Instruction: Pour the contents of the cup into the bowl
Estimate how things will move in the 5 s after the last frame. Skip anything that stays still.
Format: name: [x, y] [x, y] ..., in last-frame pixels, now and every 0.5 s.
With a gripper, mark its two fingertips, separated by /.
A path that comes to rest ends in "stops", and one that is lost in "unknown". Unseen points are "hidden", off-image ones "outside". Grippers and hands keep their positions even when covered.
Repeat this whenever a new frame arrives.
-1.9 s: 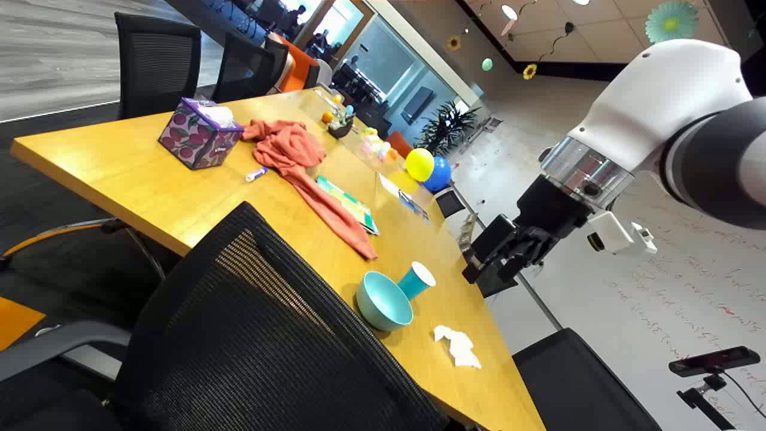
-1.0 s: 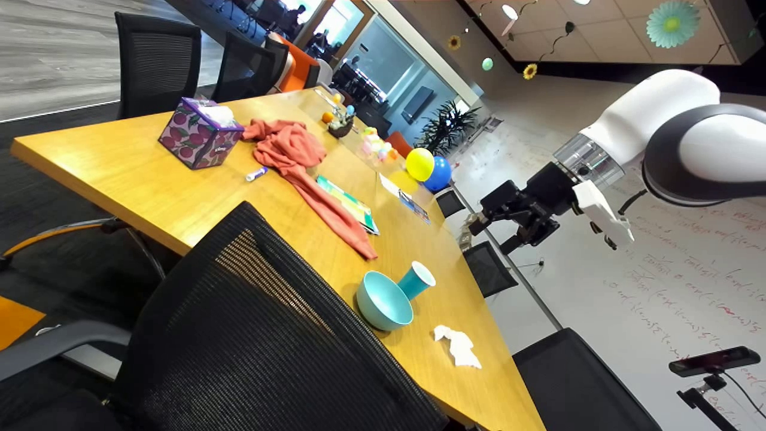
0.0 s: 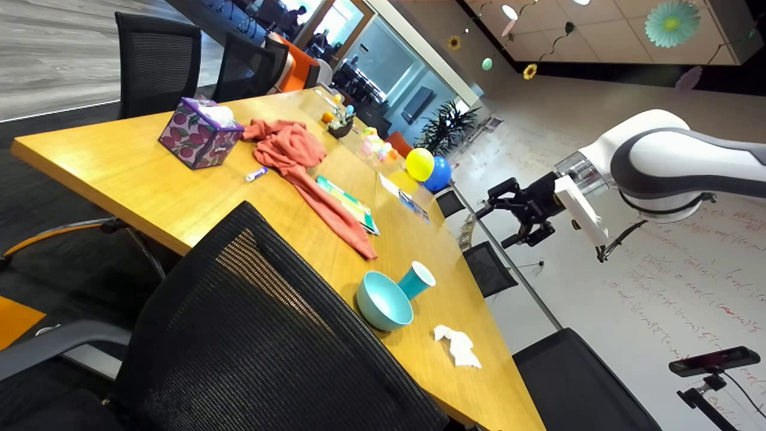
teal paper cup: [415, 281] [415, 281] [415, 281] [415, 281] [415, 281] [415, 281] [415, 281] [415, 281] [424, 281] [438, 281] [437, 281]
gripper: [501, 244]/[478, 217] [496, 244]/[477, 217] [470, 264]/[451, 241] [457, 285]/[439, 263] [456, 286]/[437, 264] [446, 295]/[427, 273] [437, 299]/[421, 281] [427, 296]/[422, 290] [425, 287]/[424, 287] [447, 283]/[446, 283] [455, 283]/[455, 282]

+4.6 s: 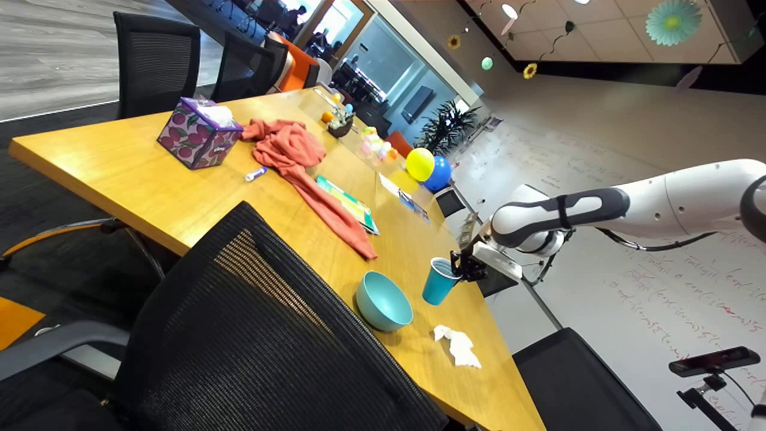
teal paper cup: [440, 281] [436, 281] [432, 281] [433, 283] [437, 286] [442, 287] [448, 283] [451, 280] [454, 274] [452, 269] [455, 266]
gripper: [451, 284]/[451, 283] [453, 282]/[453, 282] [444, 279]/[443, 279] [445, 279]/[444, 279] [448, 281]/[447, 281] [453, 279]/[453, 279] [455, 273]/[454, 273] [455, 270]/[454, 271] [456, 263]/[456, 264] [456, 258]/[455, 259] [459, 254]/[459, 255]

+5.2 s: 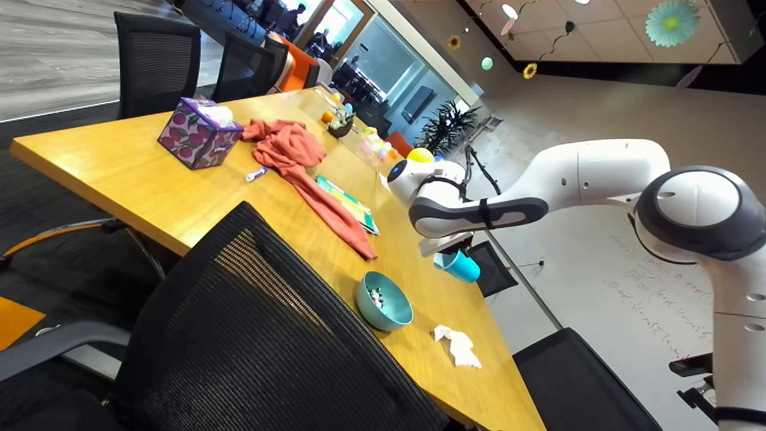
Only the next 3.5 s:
teal paper cup: [457, 265] [448, 263] [438, 262] [429, 261] [419, 261] [411, 261] [405, 264] [401, 266]
gripper: [466, 256]/[465, 256] [463, 260]/[462, 261] [447, 256]/[447, 256] [439, 261]/[439, 260] [431, 258]/[430, 258] [422, 265]/[422, 265] [416, 266]/[415, 266] [414, 272]/[410, 269]

